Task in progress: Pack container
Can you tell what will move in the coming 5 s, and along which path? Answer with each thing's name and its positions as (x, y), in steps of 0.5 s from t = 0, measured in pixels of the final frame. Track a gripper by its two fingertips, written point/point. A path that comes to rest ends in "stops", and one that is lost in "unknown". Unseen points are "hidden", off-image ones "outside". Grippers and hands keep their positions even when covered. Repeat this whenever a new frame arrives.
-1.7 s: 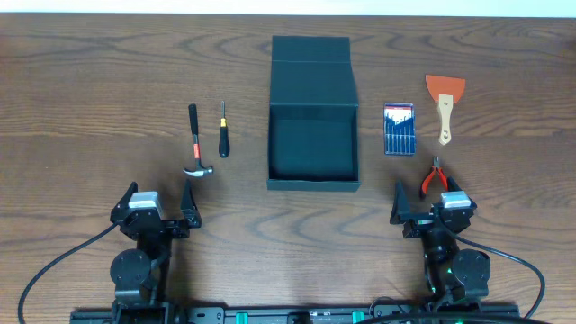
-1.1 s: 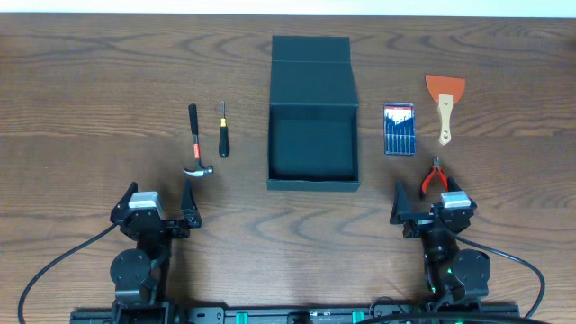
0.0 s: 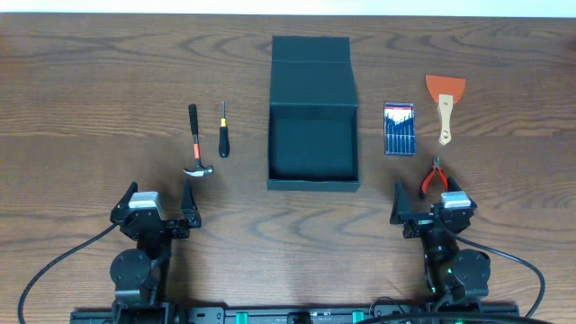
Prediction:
blue precision screwdriver set case: (400, 129) (400, 129) (400, 129) (400, 129) (400, 129) (400, 129) (400, 129) (398, 129) (387, 132) (381, 136) (391, 137)
right gripper: (399, 182)/(451, 178) (401, 179)/(453, 176) (403, 177)/(456, 175) (405, 175)/(458, 173) (400, 151)/(452, 150) (396, 128)/(445, 126) (391, 117)/(439, 115) (386, 124)/(434, 123) (375, 129)/(423, 129) (373, 132)/(420, 131) (378, 133)/(425, 134)

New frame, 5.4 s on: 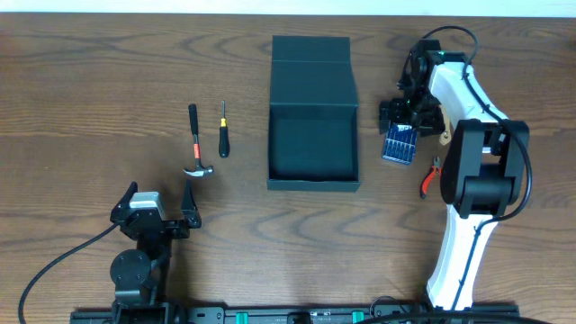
blue precision screwdriver set case: (401, 139) (401, 139) (399, 139) (399, 139) (401, 138) (401, 137) (410, 106) (413, 71) (363, 94) (341, 123) (336, 144)
right gripper: (383, 133)/(429, 137) (383, 134)/(430, 140) (373, 132)/(420, 140) (378, 135)/(418, 141) (385, 135)/(418, 140) (385, 134)/(418, 139) (393, 103)/(427, 107) (394, 76)/(431, 78) (344, 101)/(382, 102) (322, 127)/(360, 127) (317, 145)/(354, 146)

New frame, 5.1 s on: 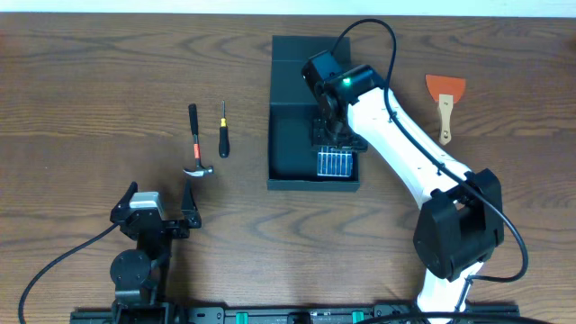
blue precision screwdriver set case: (335, 148) (333, 151) (331, 154) (330, 157) stops
right gripper: (317, 148)/(353, 149) (315, 151)/(351, 152) (313, 155)/(348, 155) (312, 157)/(347, 157) (307, 156)/(350, 157) (303, 150)/(352, 151) (312, 127)/(363, 127) (344, 105)/(396, 107) (382, 115)/(432, 116) (401, 142)/(451, 143) (397, 169)/(446, 172)

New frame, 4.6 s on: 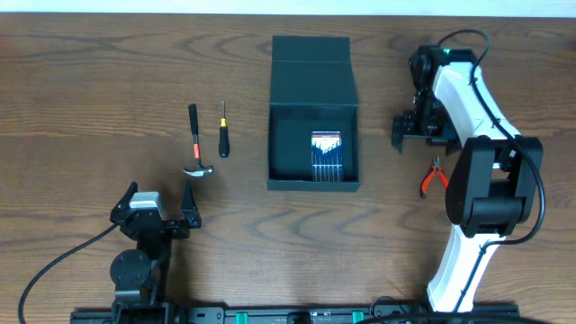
red-handled pliers: (436, 178) (436, 178) (436, 178) (436, 178) (436, 178) (437, 176) (436, 171) (431, 165) (428, 161) (422, 162) (422, 149)
right gripper: (400, 153)/(449, 154) (397, 173)/(445, 176) (397, 177)/(444, 183) (395, 176)/(439, 184) (393, 171)/(436, 182) (402, 163)/(441, 175) (409, 158)/(443, 167) (414, 157)/(439, 162) (415, 157)/(436, 159) (410, 159)/(429, 161) (410, 147)/(430, 149)

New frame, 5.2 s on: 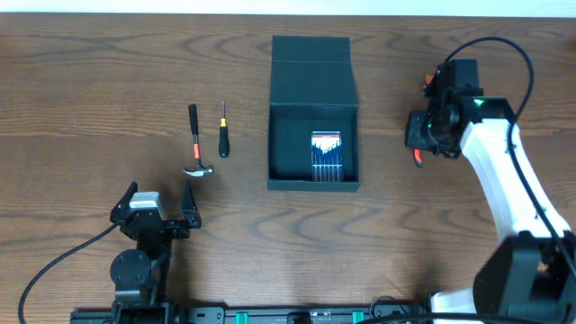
red-handled pliers: (425, 140) (391, 135) (352, 123) (342, 127) (335, 135) (328, 147) (328, 152) stops
right gripper: (413, 138)/(433, 140) (379, 134)/(399, 133) (340, 124)/(361, 120) (330, 128)/(350, 125) (323, 136)/(343, 133) (316, 147)/(336, 145) (316, 153)/(336, 151) (318, 140)/(343, 139) (331, 86)/(364, 86) (432, 81)/(463, 86) (431, 120)/(464, 127)

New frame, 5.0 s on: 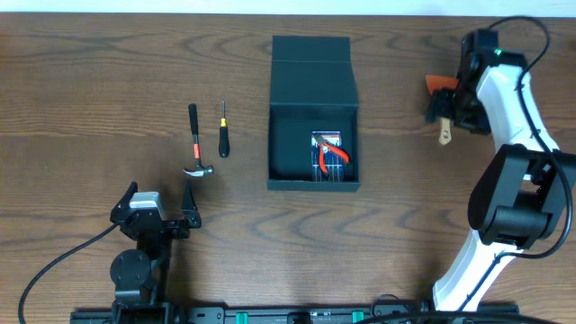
left gripper: (134, 183)/(188, 181) (134, 182)/(188, 180) (133, 180)/(188, 179) (127, 164)/(184, 163) (142, 131)/(199, 129) (156, 133)/(210, 132) (167, 140)/(216, 140) (197, 137)/(244, 139) (200, 138)/(245, 140) (203, 140)/(247, 141) (205, 136)/(245, 137)
right gripper: (431, 120)/(464, 127) (422, 136)/(467, 145) stops

